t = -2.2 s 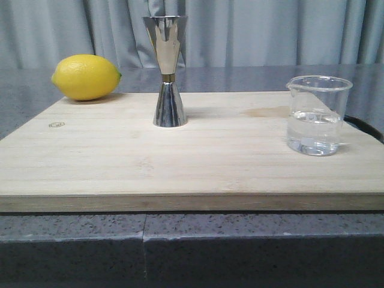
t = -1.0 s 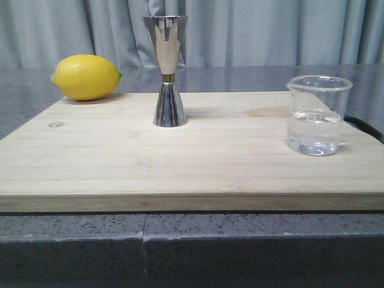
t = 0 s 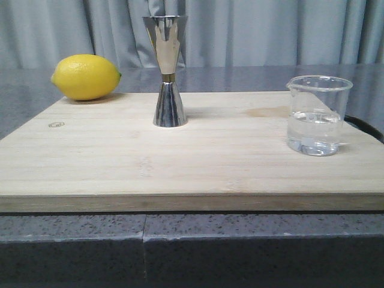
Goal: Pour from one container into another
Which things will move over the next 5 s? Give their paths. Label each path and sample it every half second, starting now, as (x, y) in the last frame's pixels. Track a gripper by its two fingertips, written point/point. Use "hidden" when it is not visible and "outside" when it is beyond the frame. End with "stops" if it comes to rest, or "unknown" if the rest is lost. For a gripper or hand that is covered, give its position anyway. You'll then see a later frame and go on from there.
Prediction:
robot's left gripper: outside outside outside outside outside (28, 11)/(34, 7) (127, 88)/(141, 96) (147, 83)/(160, 92) (188, 86)/(200, 95) (194, 79)/(203, 85) (195, 80)/(199, 83)

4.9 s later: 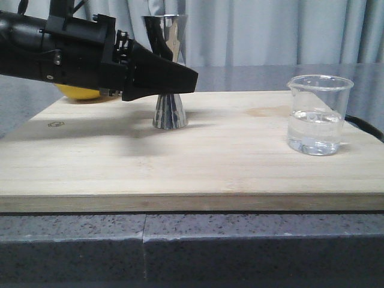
steel jigger: (168, 72) (169, 63) (169, 25) (169, 23) (169, 23) (169, 23) (169, 23) (169, 23) (169, 23) (169, 24) (172, 26)
small glass beaker: (317, 115) (317, 115) (317, 115) (317, 115) (317, 115) (314, 115) (313, 115) (313, 114) (311, 111) (306, 90) (293, 16)
robot's left gripper: (195, 79)/(200, 83) (197, 77)/(200, 79) (196, 24)/(199, 25) (196, 22)/(198, 23) (196, 22)/(198, 23) (196, 22)/(198, 23) (196, 22)/(198, 23) (196, 22)/(198, 23) (196, 22)/(198, 23) (196, 22)/(198, 23) (196, 26)/(198, 27)
robot's right gripper: outside outside outside (363, 121)/outside (330, 115)/(355, 105) (304, 131)/(326, 121) (299, 105)/(321, 95) (288, 128)/(308, 119) (288, 126)/(305, 118) (282, 113)/(298, 106) (275, 4)/outside

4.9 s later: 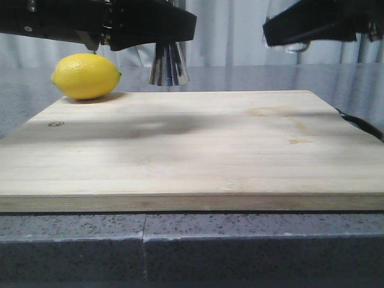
steel jigger: (169, 26) (187, 28) (190, 29) (189, 31) (189, 33) (189, 33) (189, 34) (189, 37) stops
robot's left gripper: (196, 26)/(198, 27) (219, 27)/(222, 28) (223, 29)/(226, 30) (223, 31)/(225, 31) (223, 34)/(225, 34) (222, 35)/(225, 35) (222, 35)/(225, 35) (222, 39)/(225, 39) stops
robot's right gripper: (275, 29)/(290, 23) outside outside outside outside outside outside outside outside outside outside

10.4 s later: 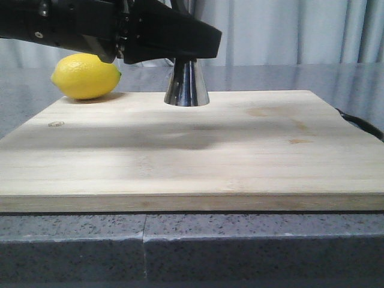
steel jigger: (188, 40) (188, 40) (188, 41) (188, 42) (187, 43) (187, 44) (187, 44) (187, 44) (187, 44) (187, 44) (189, 54)
small glass beaker: hidden hidden (235, 7) (243, 20) (259, 43) (270, 63) (278, 79) (280, 83) stops
robot's left gripper: (222, 43)/(224, 43) (222, 43)/(224, 43) (222, 43)/(224, 43) (221, 45)/(223, 46) (221, 46)/(223, 46) (221, 46)/(223, 46) (221, 46)/(223, 46) (221, 46)/(223, 46) (221, 46)/(223, 46) (221, 46)/(223, 46) (217, 53)/(219, 55)
robot's right gripper: outside outside outside (249, 44)/(256, 41) (259, 76)/(264, 70) (261, 84)/(270, 75) (265, 101)/(278, 92) (266, 101)/(279, 92) (261, 105)/(281, 91) (253, 40)/(277, 28) outside

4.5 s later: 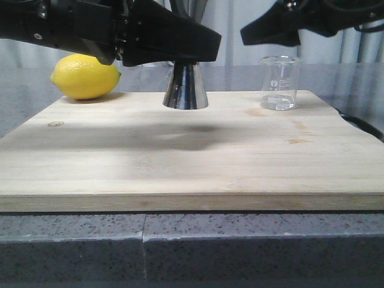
steel jigger: (187, 44) (189, 55) (170, 60) (165, 66) (160, 71) stops
robot's left gripper: (221, 46)/(223, 46) (217, 54)/(220, 56) (196, 66)/(198, 67) (185, 69)/(187, 71) (186, 80)/(188, 82) (185, 78)/(190, 82) (180, 85)/(187, 89) (162, 75)/(167, 82) (116, 64)/(120, 70) outside outside
robot's right gripper: (253, 31)/(276, 19) outside outside outside outside outside outside outside outside outside outside

